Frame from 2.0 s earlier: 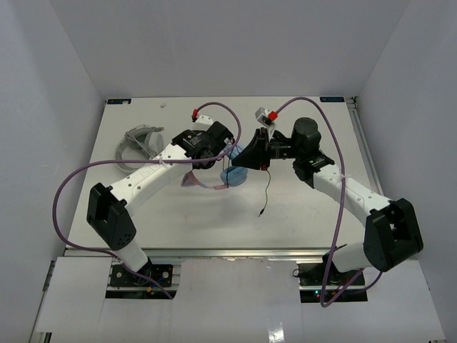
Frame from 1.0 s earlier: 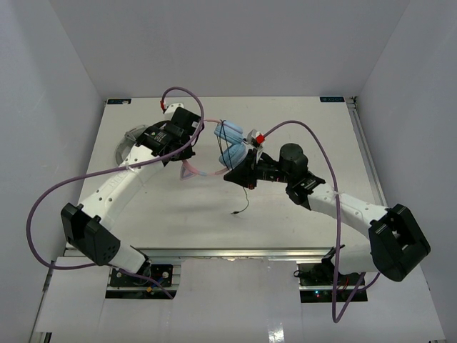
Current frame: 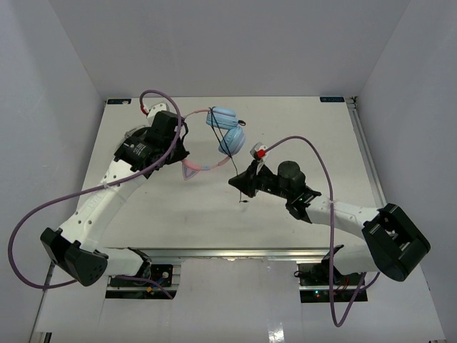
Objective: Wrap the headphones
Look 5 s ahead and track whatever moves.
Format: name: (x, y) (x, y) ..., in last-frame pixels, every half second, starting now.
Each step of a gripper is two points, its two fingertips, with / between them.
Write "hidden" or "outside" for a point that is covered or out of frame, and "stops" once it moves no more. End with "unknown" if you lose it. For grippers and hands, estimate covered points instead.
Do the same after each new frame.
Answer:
pink and blue cat-ear headphones: (214, 140) (215, 140) (214, 140) (213, 139) (213, 139) (213, 139) (212, 142) (216, 150) (231, 177) (237, 183) (231, 182)
thin black headphone cable: (225, 145) (225, 144) (223, 144) (222, 144) (222, 144) (222, 144) (221, 144) (226, 151) (241, 176) (247, 184) (243, 183)
robot's left gripper: (179, 152)/(183, 151) (183, 153)/(187, 152) (181, 154)/(185, 152) (180, 153)/(184, 152) (180, 153)/(184, 152) (180, 153)/(184, 152) (177, 152)/(180, 150) (185, 156)/(189, 156) (207, 174)/(210, 175) (211, 179)/(214, 181) (204, 173)/(207, 175)
robot's right gripper: (228, 181)/(228, 180) (228, 183)/(229, 182) (229, 188)/(230, 186) (229, 191)/(230, 189) (227, 195)/(230, 191) (224, 193)/(225, 192) (226, 187)/(226, 187) (242, 178)/(242, 178) (246, 156)/(246, 156) (252, 156)/(252, 156) (252, 161)/(252, 161)

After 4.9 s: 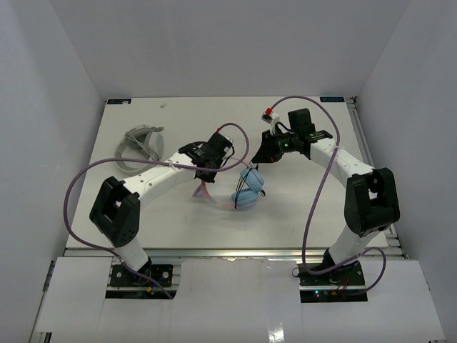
pink and blue cat-ear headphones: (231, 183) (230, 176) (230, 169) (230, 166) (230, 164) stops
thin black headphone cable: (243, 185) (242, 177) (241, 167) (241, 164) (241, 162) (241, 160) stops
robot's left gripper: (202, 176)/(205, 177) (204, 170)/(207, 171) (195, 166)/(204, 171) (192, 163)/(206, 172) (193, 155)/(211, 165) (196, 146)/(216, 154) (200, 147)/(223, 149) (211, 163)/(233, 165) (210, 173)/(232, 176) (209, 176)/(230, 177) (207, 174)/(228, 176)
robot's right gripper: (253, 160)/(253, 160) (252, 158)/(252, 158) (247, 145)/(247, 145) (246, 144)/(246, 144) (246, 141)/(246, 141) (246, 143)/(246, 143) (246, 143)/(246, 143) (241, 138)/(246, 137) (261, 125)/(261, 125) (265, 157)/(265, 157) (252, 148)/(252, 148)

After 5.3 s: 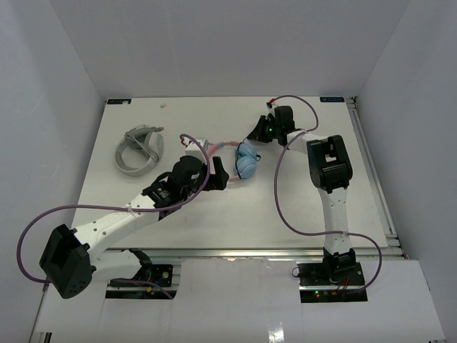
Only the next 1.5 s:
robot's right gripper: (249, 137)/(249, 137) (248, 130)/(251, 131) (256, 144)/(275, 142) (265, 181)/(285, 178)

